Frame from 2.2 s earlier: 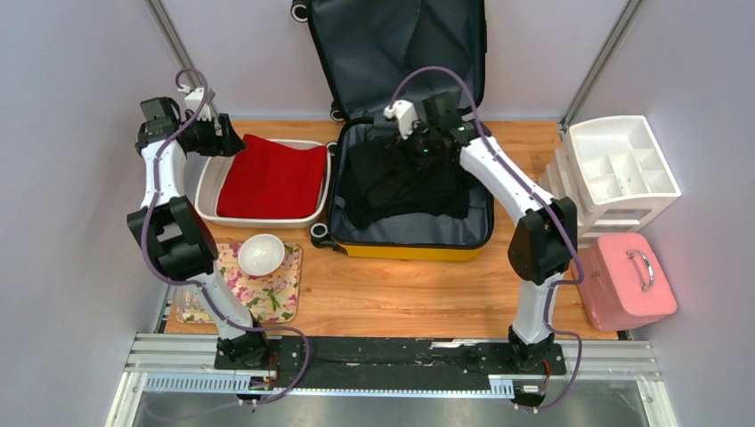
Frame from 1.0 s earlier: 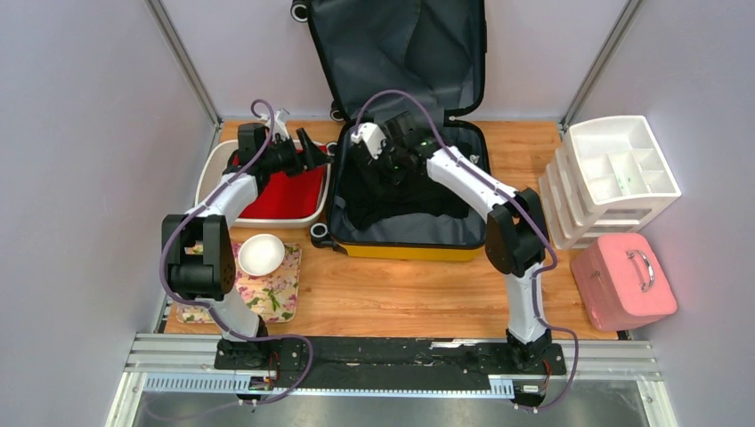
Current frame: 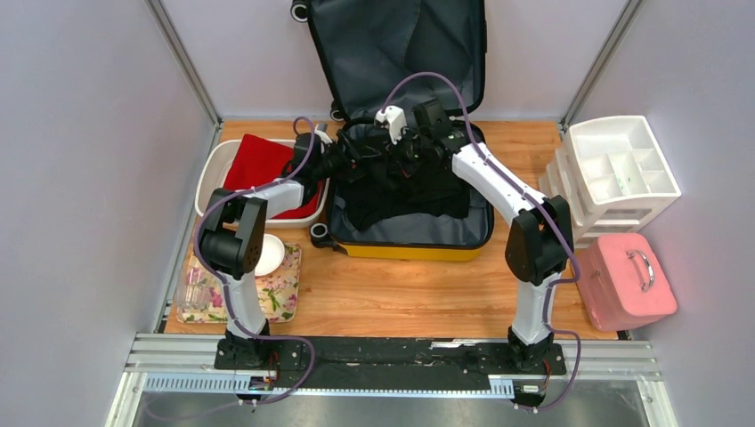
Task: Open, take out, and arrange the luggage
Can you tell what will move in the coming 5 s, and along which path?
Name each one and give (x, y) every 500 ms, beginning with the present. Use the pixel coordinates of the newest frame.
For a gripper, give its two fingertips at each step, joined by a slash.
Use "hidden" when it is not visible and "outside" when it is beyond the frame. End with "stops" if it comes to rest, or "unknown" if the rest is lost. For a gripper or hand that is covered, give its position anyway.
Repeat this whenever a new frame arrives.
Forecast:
black garment: (396, 170) (396, 170) (387, 172) (319, 169) (282, 171) (268, 175) stops
robot's left gripper: (371, 169)/(380, 152) (384, 170)/(387, 163) (356, 172)/(356, 172) (287, 166)/(288, 166) (252, 168)/(252, 168) (236, 180)/(237, 180) (218, 165)/(237, 164) (308, 125)/(317, 143) (324, 140)/(328, 161) (332, 159)/(332, 159) (291, 156)/(291, 156)
robot's right gripper: (389, 170)/(389, 169) (389, 176)/(390, 176) (397, 172)/(411, 156) (408, 169)/(424, 154) (414, 179)/(431, 169) (416, 182)/(432, 171) stops

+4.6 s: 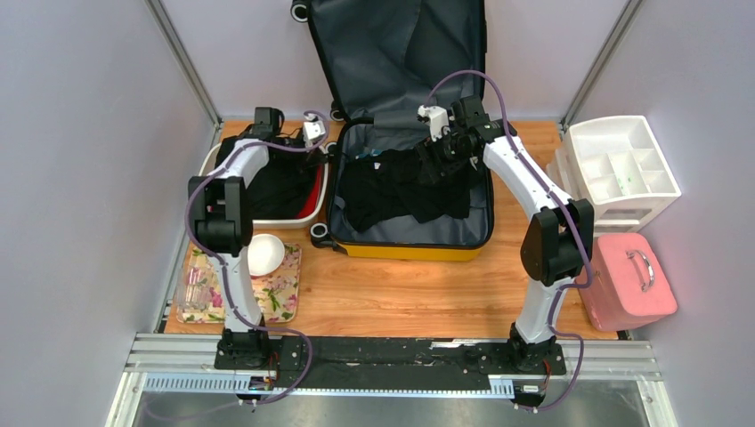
black garment: (407, 183) (407, 183) (407, 183) (407, 183) (407, 183) (407, 183) (406, 182) (405, 181) (403, 179) (392, 177) (364, 173)
robot's left gripper: (326, 161)/(326, 161) (285, 161)/(289, 168) (279, 157)/(287, 165) (303, 165)/(313, 166) (303, 164)/(314, 166) (305, 165)/(315, 167) (302, 167)/(313, 169) (316, 167)/(330, 168) (348, 162)/(360, 150) (377, 171)/(388, 154) (378, 164)/(378, 164)
robot's right gripper: (421, 181)/(438, 170) (420, 183)/(437, 171) (421, 176)/(436, 166) (390, 175)/(404, 164) (396, 210)/(401, 206) (382, 177)/(394, 167) (366, 180)/(388, 166) (380, 172)/(381, 172) (380, 165)/(381, 165) (379, 168)/(380, 168) (368, 175)/(380, 166)

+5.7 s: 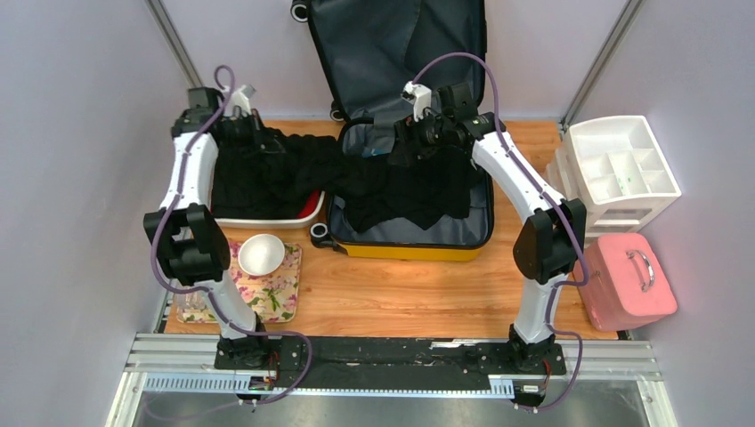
black garment: (323, 166) (267, 173) stops
large black garment: (403, 189) (403, 189) (403, 189) (403, 189) (403, 187) (403, 186) (407, 186) (415, 181) (418, 180) stops
robot's left gripper: (283, 150)/(283, 150) (228, 163)/(229, 163) (191, 157)/(217, 155) (224, 140)/(252, 141) (263, 169)/(287, 171) (267, 175)/(291, 175) (269, 177)/(292, 172) (274, 168)/(296, 162) (328, 184)/(345, 171) (340, 175)/(353, 156) (331, 153)/(353, 141)
robot's right gripper: (390, 161)/(408, 150) (392, 165)/(410, 153) (398, 176)/(414, 162) (384, 202)/(388, 195) (397, 172)/(397, 172) (382, 162)/(396, 146) (363, 213)/(372, 193) (365, 218)/(369, 209) (386, 179)/(387, 179) (386, 177)/(387, 177) (391, 173)/(391, 173)

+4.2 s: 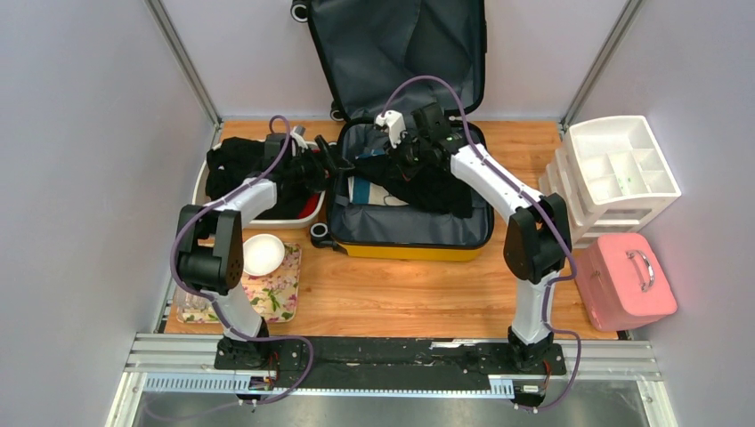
large black garment: (420, 180) (420, 180) (422, 180) (422, 180) (424, 180) (404, 189) (385, 194) (385, 195) (381, 195) (374, 190) (344, 185)
robot's left gripper: (338, 182)/(354, 166) (339, 172)/(353, 152) (333, 156)/(355, 144) (359, 176)/(374, 156) (372, 169)/(379, 159) (353, 180)/(353, 180) (330, 185)/(330, 185) (329, 185)/(329, 185) (330, 182)/(330, 182) (331, 181)/(331, 181) (304, 141)/(304, 141)
robot's right gripper: (388, 175)/(388, 174) (387, 177)/(387, 177) (391, 173)/(391, 173) (390, 173)/(390, 172) (386, 177)/(386, 177) (402, 155)/(416, 146) (429, 181)/(443, 177) (436, 192)/(449, 188) (435, 206)/(450, 204) (429, 199)/(429, 199) (405, 167)/(405, 167)

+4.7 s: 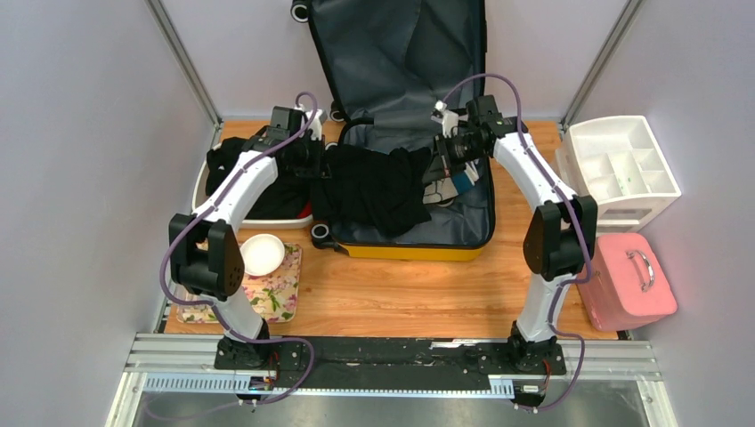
large black garment: (372, 189) (326, 183) (280, 177) (253, 175) stops
cream and teal cartoon towel: (413, 177) (413, 177) (413, 177) (413, 177) (413, 177) (413, 177) (413, 176) (416, 175) (415, 176) (414, 178) (384, 179)
robot's left gripper: (328, 174)/(328, 174) (278, 131)/(278, 131) (212, 133)/(212, 133) (205, 151)/(218, 149) (186, 124)/(213, 122) (238, 137)/(261, 139) (256, 147)/(277, 148) (300, 145)/(319, 145) (340, 148)/(354, 132) (375, 153)/(378, 149) (352, 160)/(352, 160)
robot's right gripper: (424, 181)/(424, 181) (385, 156)/(385, 156) (319, 166)/(319, 166) (311, 176)/(319, 171) (360, 165)/(375, 152) (369, 195)/(381, 177) (368, 190)/(373, 181) (385, 165)/(385, 165) (387, 161)/(387, 160) (376, 166)/(377, 166) (409, 161)/(425, 152)

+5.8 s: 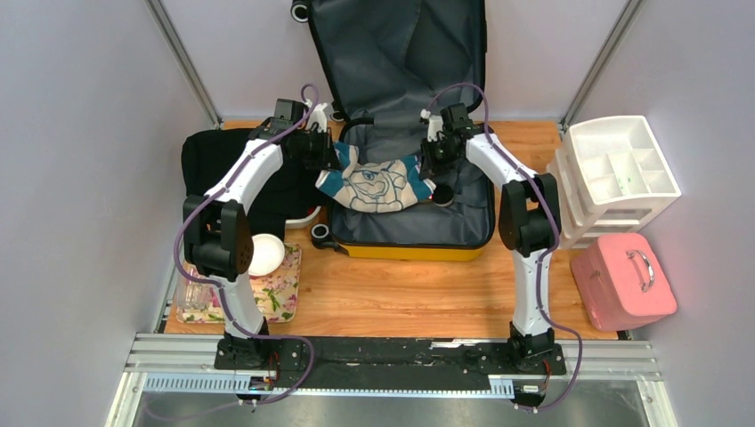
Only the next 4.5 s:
large black garment: (256, 178) (256, 178) (256, 178) (256, 178) (253, 172) (247, 159) (240, 147) (238, 142) stops
cream and teal cartoon towel: (374, 182) (343, 161) (272, 143) (251, 169) (248, 163) (243, 149) (238, 135) stops
white plastic tub: (262, 182) (262, 182) (262, 182) (262, 182) (259, 175) (253, 161) (247, 148) (245, 143) stops
red cloth: (272, 179) (272, 179) (272, 179) hidden hidden hidden (252, 143) hidden hidden hidden
robot's left gripper: (342, 168)/(342, 168) (310, 138)/(310, 138) (217, 129)/(217, 129) (195, 143)/(221, 145) (191, 114)/(219, 112) (255, 204)/(280, 198) (238, 159)/(260, 152) (236, 139)/(258, 134) (282, 124)/(303, 136) (343, 169)/(356, 182)
robot's right gripper: (422, 178)/(424, 178) (412, 147)/(412, 147) (311, 144)/(311, 144) (296, 182)/(312, 170) (329, 134)/(348, 120) (353, 151)/(373, 140) (373, 145)/(394, 135) (429, 134)/(454, 126) (544, 140)/(575, 132) (572, 168)/(595, 165)

